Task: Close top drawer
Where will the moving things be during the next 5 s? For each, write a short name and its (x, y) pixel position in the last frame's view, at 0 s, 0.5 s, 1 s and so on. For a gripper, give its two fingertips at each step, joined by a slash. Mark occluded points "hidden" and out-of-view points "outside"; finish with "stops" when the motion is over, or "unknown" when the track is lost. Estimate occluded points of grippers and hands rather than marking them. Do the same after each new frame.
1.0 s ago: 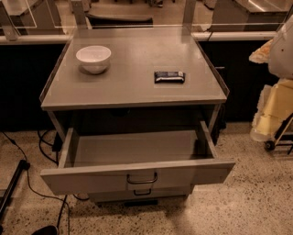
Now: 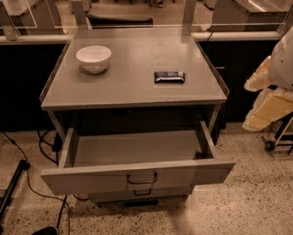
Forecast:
robot gripper with yellow fingers: (245, 87)/(244, 126) (241, 120)/(240, 133) (232, 149)/(230, 155) (216, 160)/(215, 165) (212, 166)/(211, 170) (213, 170)/(212, 175) (210, 174)/(209, 178) (207, 177)/(207, 181) (205, 179)/(205, 183) (204, 179)/(204, 183) (199, 176)/(199, 180)

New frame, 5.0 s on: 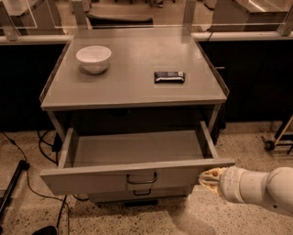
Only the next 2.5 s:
grey drawer with metal handle: (139, 159) (138, 154) (138, 148) (137, 142) (137, 136) (137, 132)
robot gripper with yellow fingers: (199, 176)/(199, 180) (190, 170)/(190, 175) (179, 162)/(180, 167) (172, 155)/(173, 159) (169, 148)/(169, 152) (167, 143)/(167, 147)

